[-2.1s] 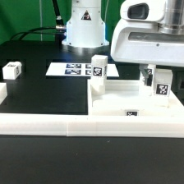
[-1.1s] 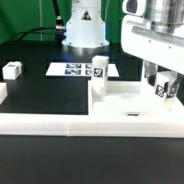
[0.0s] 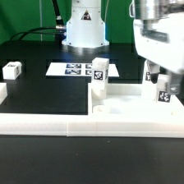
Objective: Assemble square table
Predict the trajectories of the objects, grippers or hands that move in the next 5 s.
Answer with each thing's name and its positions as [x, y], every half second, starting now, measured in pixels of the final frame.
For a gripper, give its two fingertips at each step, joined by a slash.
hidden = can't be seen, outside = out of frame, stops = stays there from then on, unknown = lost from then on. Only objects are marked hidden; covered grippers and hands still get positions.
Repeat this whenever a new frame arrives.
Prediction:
gripper: [158, 85]/[167, 92] [156, 86]/[182, 92] [149, 89]/outside [159, 90]/[175, 93] [162, 89]/[171, 94] [168, 90]/[165, 95] [166, 88]/[173, 97] [158, 90]/[182, 96] [146, 90]/[180, 95] [154, 91]/[168, 94] [159, 89]/[162, 95]

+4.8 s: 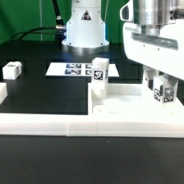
gripper: [156, 90]/[165, 95] [162, 89]/[161, 94] [161, 89]/[158, 94] [162, 87]/[156, 98] [162, 87]/[156, 99] [162, 87]/[156, 99] [129, 62]/[132, 67] [118, 63]/[134, 66] [56, 61]/[81, 62] [40, 62]/[71, 63] [18, 60]/[49, 59]

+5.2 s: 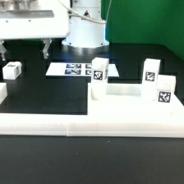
white table leg: [12, 70] [12, 70] [12, 70] [12, 70] [12, 70] [12, 70] [13, 70] [14, 70] [15, 70] [15, 66] [24, 39]
gripper: [10, 60]/[40, 59] [11, 60]/[41, 59] [9, 66]/[34, 66] [10, 66]/[35, 66] outside/[17, 64] outside/[17, 69] [1, 69]/[24, 71] [1, 69]/[25, 71] [8, 70]/[18, 70] [8, 69]/[18, 70] [18, 38]/[30, 38]

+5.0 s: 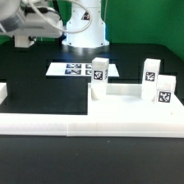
white table leg: [24, 39] [32, 33] [50, 16] [64, 9] [77, 13] [78, 16] [78, 29] [96, 45] [113, 52] [106, 63] [106, 79]
gripper: [18, 38]/[30, 38] [19, 39]/[30, 40] [51, 5]/[64, 6] [54, 6]/[69, 7] [70, 10]/[86, 9] [71, 7]/[87, 6] [73, 23]/[90, 23] [91, 42]/[108, 43] [108, 42]/[125, 42] [97, 54]/[114, 55] [98, 72]/[114, 73]

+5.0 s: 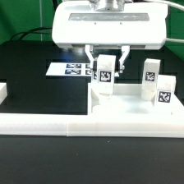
white table leg: [106, 79] [105, 84] [103, 84] [102, 88] [101, 90] stops
gripper: [98, 72]/[114, 73] [97, 77]/[114, 78] [96, 75]/[112, 76] [94, 77]/[110, 78] [93, 83]/[110, 85] [85, 84]/[118, 86] [83, 84]/[120, 87] [83, 77]/[120, 78] [79, 74]/[116, 73] [89, 79]/[126, 78] [86, 78]/[122, 79]

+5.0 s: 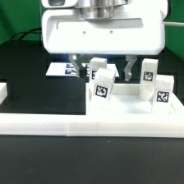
white table leg: [102, 90] [102, 90] [102, 90] [103, 90] [103, 90] [102, 90] [100, 90] stops
gripper: [86, 78]/[122, 79] [70, 80]/[106, 84] [72, 82]/[108, 87] [97, 87]/[132, 91] [85, 85]/[119, 89] [91, 86]/[113, 89] [97, 86]/[109, 89] [101, 86]/[104, 91] [103, 85]/[103, 91] [92, 83]/[113, 91] [85, 85]/[117, 88]

